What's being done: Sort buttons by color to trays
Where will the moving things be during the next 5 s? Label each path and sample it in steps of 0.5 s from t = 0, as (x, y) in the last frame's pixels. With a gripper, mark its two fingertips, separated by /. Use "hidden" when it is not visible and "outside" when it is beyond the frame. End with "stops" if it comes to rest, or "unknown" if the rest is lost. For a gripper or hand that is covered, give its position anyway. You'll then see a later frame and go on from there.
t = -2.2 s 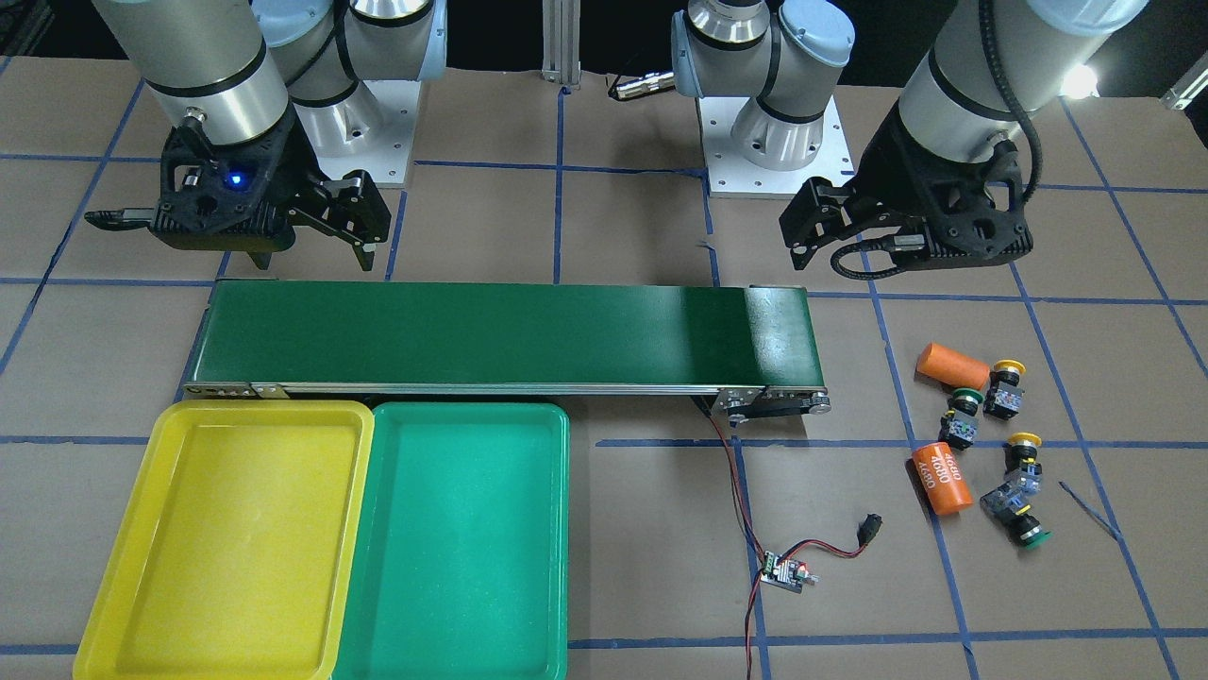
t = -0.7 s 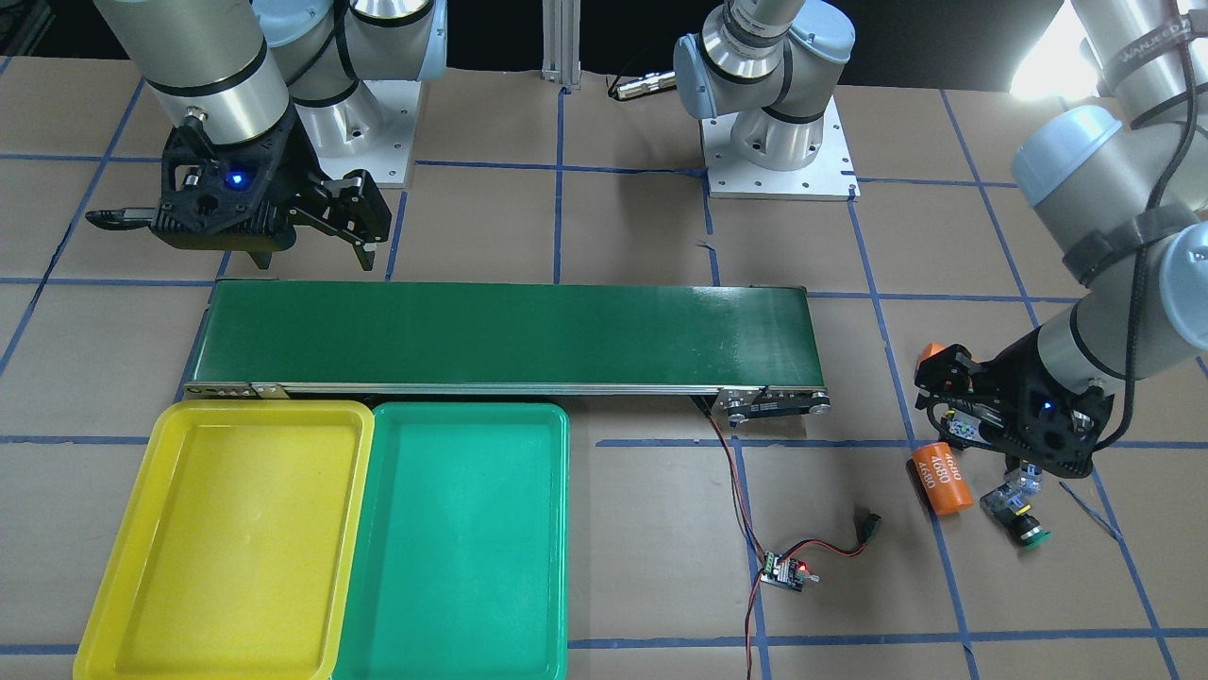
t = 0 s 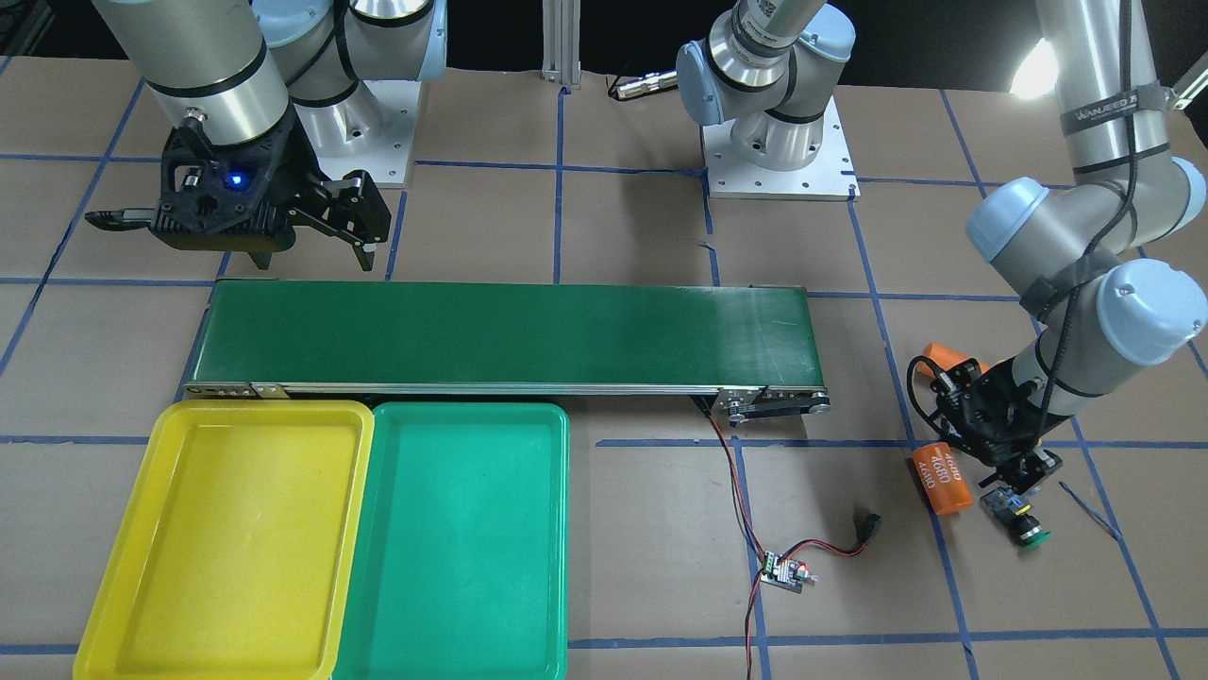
orange cylinder marked 4680: (940, 478) (940, 478) (940, 478) (940, 478) (941, 479) (944, 480) (953, 481) (962, 481) (968, 487) stops
robot's left gripper: (980, 480)/(933, 420) (969, 492)/(936, 429) (974, 493)/(942, 430) (974, 495)/(940, 433) (965, 501)/(931, 439) (965, 510)/(930, 448) (975, 512)/(938, 450) (976, 511)/(939, 449) (987, 520)/(948, 457) stops

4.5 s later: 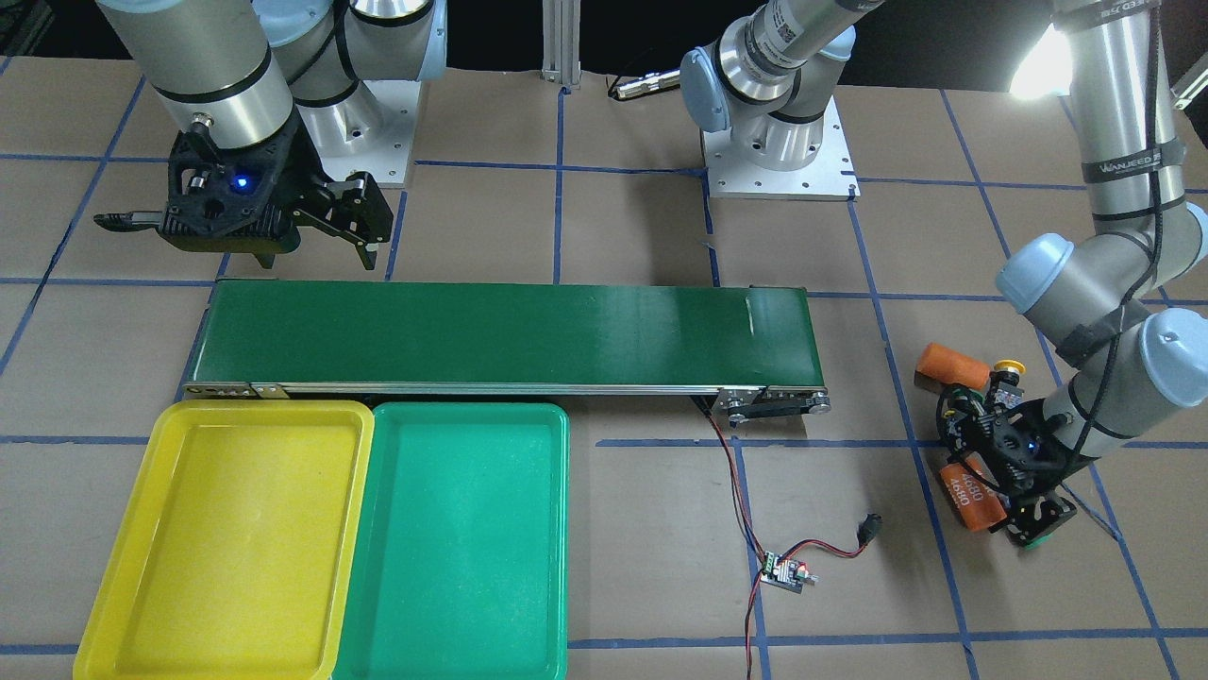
orange cylinder marked 4680: (972, 495) (972, 492) (942, 459) (892, 405) (841, 351) (805, 338) (772, 335) (744, 332) (733, 332) (721, 331) (709, 331)
robot's left gripper: (990, 526)/(951, 463) (984, 527)/(947, 464) (988, 516)/(946, 462) (963, 472)/(904, 432) (882, 368)/(818, 351) (807, 314)/(747, 311) (787, 327)/(728, 326) (801, 327)/(735, 326) (897, 352)/(831, 348) (973, 369)/(910, 352) (991, 382)/(932, 354)

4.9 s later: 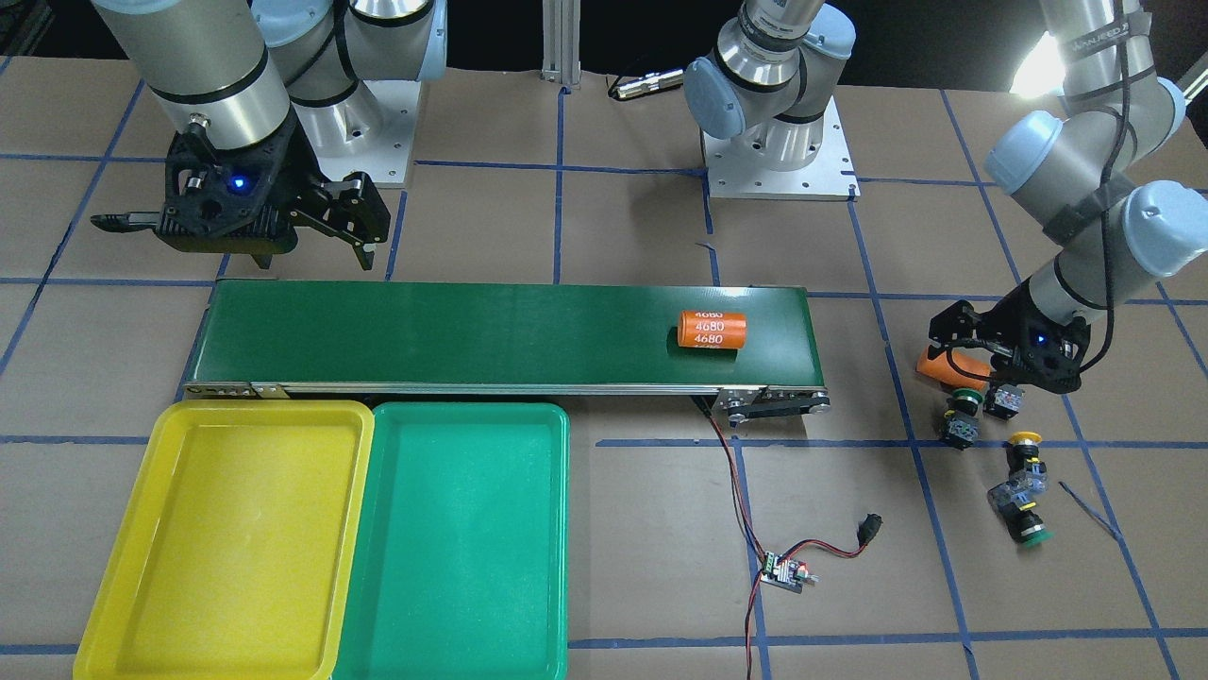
orange cylinder marked 4680: (712, 331) (698, 331) (685, 331) (671, 331) (658, 331) (644, 331) (629, 331) (611, 331) (596, 331) (582, 331) (568, 331)
plain orange cylinder: (953, 366) (953, 366) (953, 366) (954, 368) (955, 371) (945, 362) (926, 343) (815, 336) (767, 336) (754, 338) (741, 340)
robot's left gripper: (992, 381)/(932, 354) (985, 384)/(928, 356) (979, 386)/(923, 358) (977, 385)/(922, 357) (976, 384)/(923, 359) (978, 373)/(924, 357) (932, 344)/(876, 337) (822, 334)/(762, 335) (778, 336)/(719, 339) (775, 340)/(713, 342) (817, 356)/(750, 356)
robot's right gripper: (365, 263)/(272, 261) (372, 251)/(280, 250) (404, 245)/(328, 244) (424, 242)/(353, 243) (452, 239)/(382, 253) (441, 235)/(388, 279) (386, 267)/(343, 317) (360, 275)/(321, 331) (354, 278)/(320, 336) (354, 281)/(327, 340) (355, 282)/(330, 341)

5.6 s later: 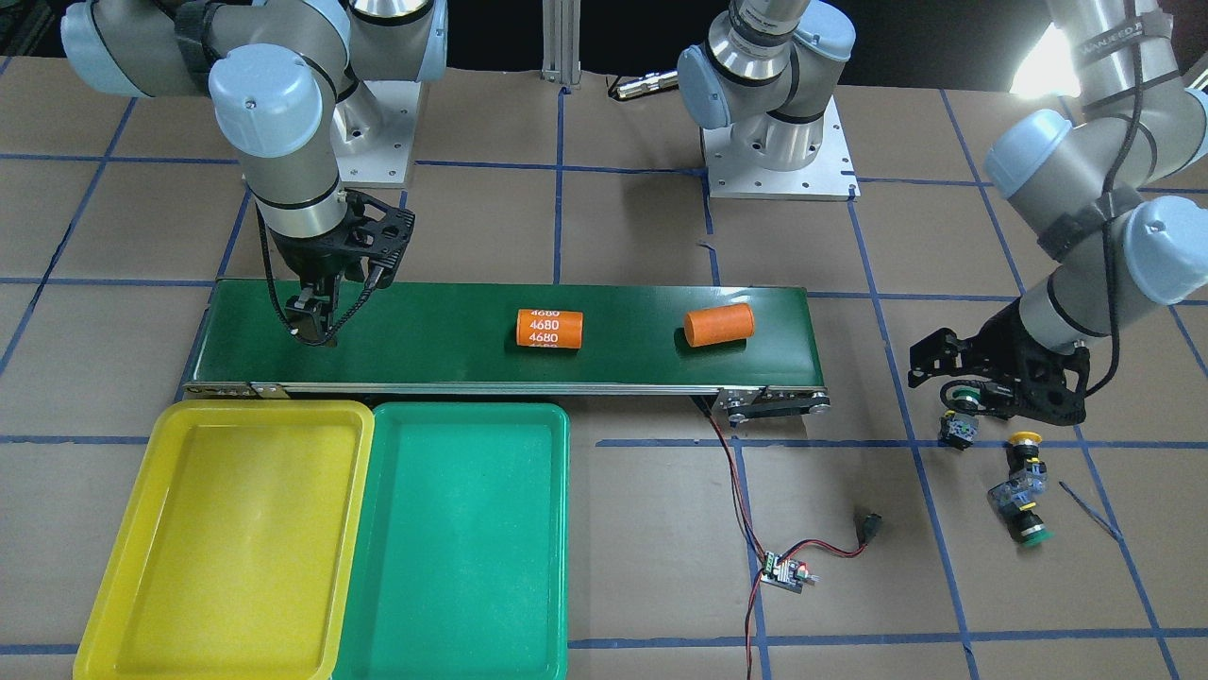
orange cylinder marked 4680: (549, 329) (534, 329) (519, 329) (504, 329) (489, 329) (475, 329) (461, 329) (450, 329) (438, 329) (426, 329) (408, 327)
plain orange cylinder: (719, 325) (704, 324) (689, 323) (675, 324) (662, 325) (648, 325) (635, 325) (623, 325) (612, 325) (600, 325) (583, 325)
green push button: (961, 417) (961, 417) (961, 417) (957, 414) (905, 394) (825, 365) (752, 340) (741, 342) (730, 344) (719, 346) (702, 346)
robot's left gripper: (974, 398)/(908, 381) (989, 425)/(929, 401) (978, 432)/(920, 406) (960, 429)/(922, 412) (930, 417)/(903, 408) (833, 375)/(803, 370) (768, 345)/(739, 341) (759, 351)/(721, 347) (827, 364)/(758, 359) (982, 447)/(910, 442) (1066, 513)/(996, 508)

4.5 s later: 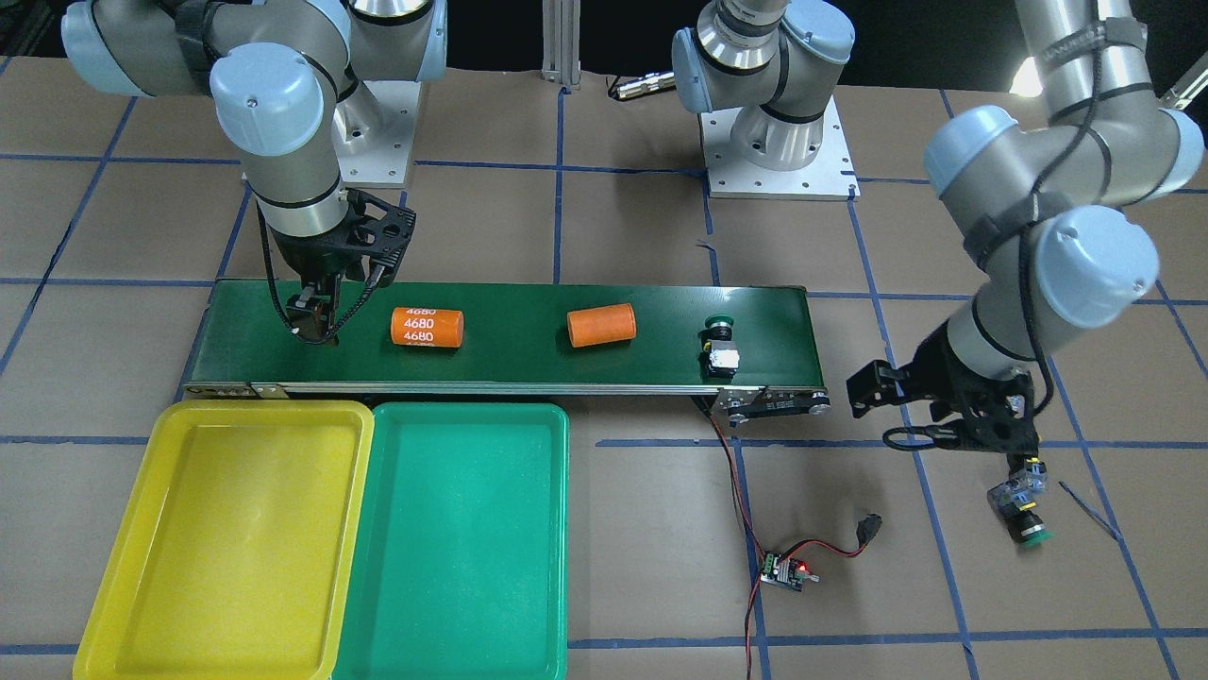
orange cylinder marked 4680: (427, 329) (408, 327) (397, 327) (386, 327) (371, 327) (356, 327) (344, 327) (332, 327) (317, 326) (302, 325) (291, 325)
plain orange cylinder: (600, 325) (583, 325) (572, 325) (562, 325) (546, 325) (532, 325) (520, 325) (509, 325) (496, 324) (481, 323) (470, 323)
green push button: (719, 346) (702, 346) (691, 346) (680, 346) (665, 346) (651, 345) (640, 345) (630, 344) (616, 344) (602, 344) (591, 343)
green push button: (1017, 518) (1017, 518) (1019, 517) (1021, 516) (989, 512) (946, 502) (871, 478) (796, 453) (754, 408) (727, 355) (721, 347)
robot's left gripper: (980, 445)/(907, 441) (1066, 512)/(995, 508) (1059, 524)/(996, 519) (1033, 521)/(989, 518) (1013, 524)/(991, 522) (946, 507)/(922, 506) (859, 475)/(834, 476) (784, 445)/(759, 445) (757, 391)/(733, 392) (742, 361)/(720, 362) (732, 344)/(710, 345)

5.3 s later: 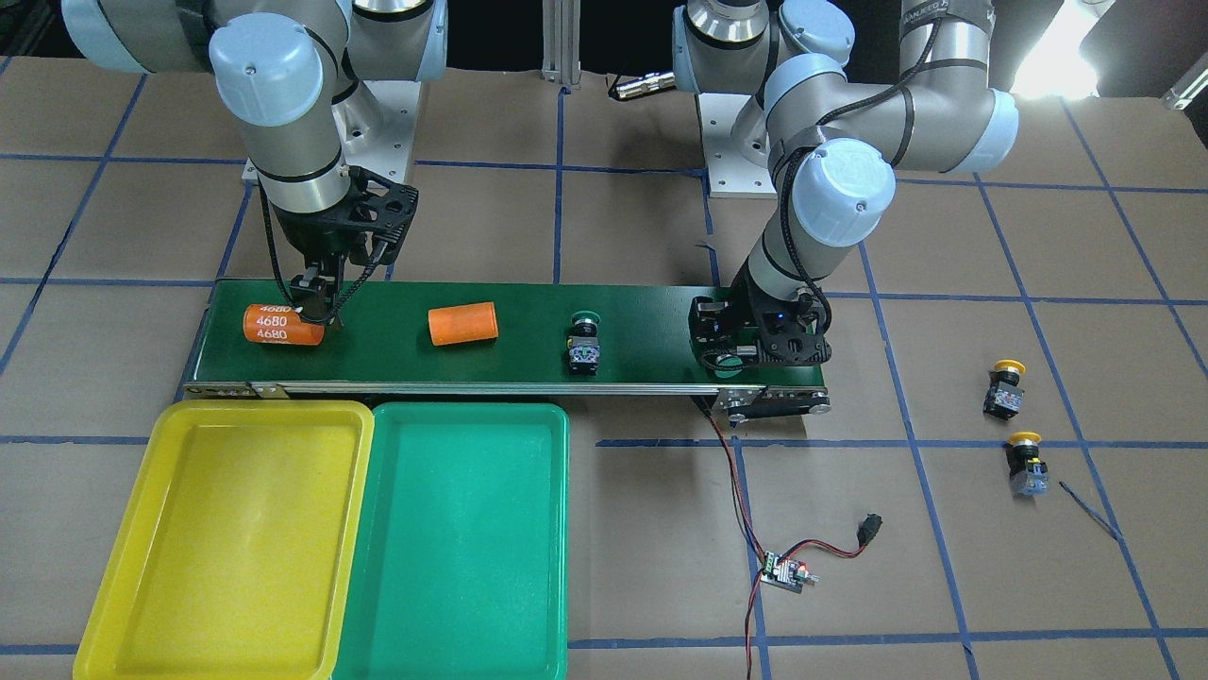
orange cylinder marked 4680: (283, 325) (272, 325) (260, 325) (248, 325) (231, 324) (213, 323) (175, 327) (127, 332) stops
plain orange cylinder: (462, 323) (452, 323) (441, 323) (429, 323) (413, 323) (396, 323) (382, 322) (368, 321) (354, 321) (339, 321) (324, 321)
green push button: (583, 342) (572, 342) (562, 342) (550, 342) (533, 342) (517, 342) (503, 342) (489, 342) (475, 342) (460, 342) (447, 342)
green push button: (717, 342) (707, 343) (697, 345) (686, 346) (670, 346) (655, 346) (640, 346) (627, 346) (613, 346) (600, 346) (587, 346)
yellow push button: (1025, 465) (1025, 465) (1025, 465) (1025, 465) (1025, 465) (1025, 465) (1008, 454) (984, 438) (842, 385) (735, 346) (714, 341)
robot's left gripper: (747, 344)/(705, 344) (772, 344)/(705, 344) (921, 390)/(853, 390) (1037, 451)/(970, 447) (1066, 477)/(1002, 464) (1044, 482)/(989, 468) (1035, 472)/(1012, 468) (986, 449)/(962, 447) (852, 407)/(829, 407) (735, 346)/(711, 346) (718, 341)/(695, 343)
robot's right gripper: (361, 266)/(335, 324) (362, 265)/(337, 323) (365, 264)/(341, 322) (378, 266)/(343, 321) (390, 276)/(328, 315) (395, 283)/(323, 305) (397, 287)/(323, 302) stops

